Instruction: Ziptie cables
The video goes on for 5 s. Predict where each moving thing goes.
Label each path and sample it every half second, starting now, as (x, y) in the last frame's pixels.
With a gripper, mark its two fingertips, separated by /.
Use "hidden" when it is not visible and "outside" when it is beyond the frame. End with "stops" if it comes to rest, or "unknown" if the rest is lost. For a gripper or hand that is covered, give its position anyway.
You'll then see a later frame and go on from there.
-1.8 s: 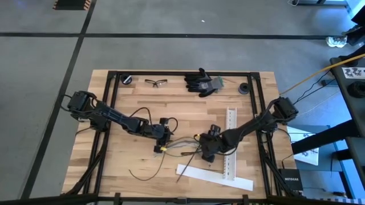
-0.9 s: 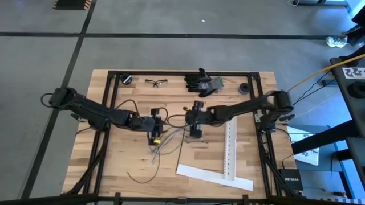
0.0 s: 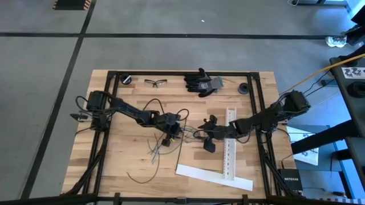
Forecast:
robot's left gripper: (183, 133)/(181, 137) (183, 134)/(183, 134) (185, 132)/(185, 132) (185, 132)/(185, 132) (183, 127)/(183, 127) (177, 123)/(177, 123) (177, 124)/(177, 128) (183, 127)/(183, 130) (183, 125)/(183, 125) (179, 113)/(179, 113) (176, 124)/(176, 124)
robot's right gripper: (197, 137)/(198, 129) (194, 140)/(195, 132) (189, 137)/(191, 128) (186, 135)/(186, 133) (193, 137)/(193, 137) (187, 134)/(187, 134) (182, 132)/(182, 132) (181, 132)/(181, 132) (181, 132)/(181, 132) (185, 139)/(185, 139) (181, 132)/(181, 132)

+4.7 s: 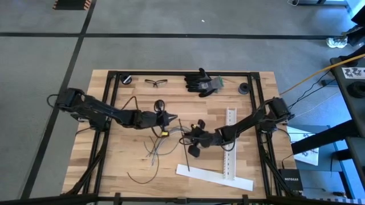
robot's left gripper: (177, 116)/(177, 116) (175, 126)/(175, 128) (182, 131)/(182, 137) (185, 130)/(185, 134) (184, 133)/(184, 133) (184, 134)/(184, 134) (184, 134)/(184, 134) (184, 135)/(184, 135) (184, 135)/(184, 135) (184, 135)/(184, 135) (179, 130)/(179, 135)
robot's right gripper: (184, 135)/(184, 135) (180, 132)/(180, 132) (180, 130)/(180, 130) (180, 130)/(180, 130) (181, 132)/(182, 128) (189, 138)/(190, 132) (184, 138)/(186, 132) (181, 128)/(183, 123) (180, 128)/(181, 125) stops

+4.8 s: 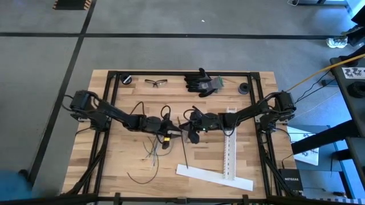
robot's left gripper: (181, 132)/(181, 136) (181, 128)/(182, 133) (183, 129)/(183, 129) (183, 135)/(183, 135) (184, 134)/(184, 134) (184, 134)/(184, 134) (184, 134)/(184, 134) (184, 138)/(184, 138) stops
robot's right gripper: (179, 128)/(179, 128) (179, 127)/(179, 127) (179, 127)/(179, 127) (185, 103)/(185, 103) (187, 125)/(188, 123) (179, 136)/(180, 130) (180, 127)/(180, 127) (185, 111)/(185, 111) (181, 138)/(182, 134) (180, 134)/(180, 133) (182, 117)/(182, 117)

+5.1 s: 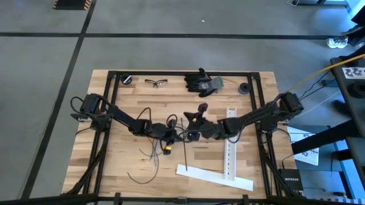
robot's left gripper: (184, 140)/(184, 140) (184, 138)/(184, 138) (184, 138)/(184, 138) (184, 138)/(184, 138) (185, 140)/(185, 140) (185, 139)/(185, 139) (185, 139)/(185, 139) (184, 138)/(184, 138) (173, 134)/(173, 138) (167, 138)/(166, 142) (162, 139)/(161, 144)
robot's right gripper: (184, 113)/(184, 113) (189, 129)/(190, 125) (182, 141)/(183, 133) (181, 134)/(181, 133) (183, 115)/(183, 115) (185, 133)/(186, 130) (179, 137)/(180, 132) (186, 136)/(186, 132) (187, 135)/(188, 131) (180, 142)/(180, 138) (175, 146)/(174, 138)

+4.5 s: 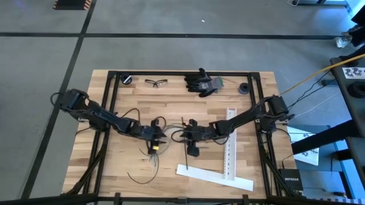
robot's left gripper: (167, 138)/(166, 142) (162, 139)/(161, 144) (163, 140)/(162, 144) (163, 140)/(162, 144) (163, 140)/(162, 144) (164, 137)/(163, 142) (176, 129)/(176, 134) (186, 128)/(188, 134) (189, 130)/(189, 131) (185, 135)/(185, 135) (185, 135)/(185, 135)
robot's right gripper: (180, 142)/(180, 138) (175, 146)/(174, 138) (174, 146)/(174, 140) (175, 141)/(175, 139) (172, 132)/(172, 132) (177, 130)/(177, 130) (185, 128)/(185, 128) (186, 129)/(186, 129) (186, 127)/(186, 127) (199, 116)/(199, 116) (191, 134)/(193, 130)

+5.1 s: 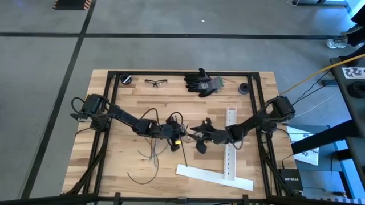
black zip tie: (181, 141) (182, 143) (182, 144) (182, 144) (182, 144) (182, 145) (181, 146) (181, 148) (181, 148) (180, 150) (179, 152)
robot's left gripper: (185, 135)/(185, 135) (185, 135)/(185, 135) (183, 140)/(183, 140) (182, 138)/(182, 141) (185, 123)/(187, 128) (189, 125)/(189, 125) (183, 136)/(183, 136) (185, 132)/(185, 132) (185, 132)/(185, 132) (183, 136)/(183, 136) (180, 137)/(180, 138)
robot's right gripper: (188, 135)/(190, 130) (183, 133)/(183, 133) (187, 119)/(187, 119) (187, 123)/(187, 123) (187, 123)/(187, 123) (187, 123)/(187, 123) (194, 110)/(194, 110) (189, 132)/(191, 129) (184, 130)/(185, 128) (194, 114)/(194, 114) (205, 109)/(205, 109)

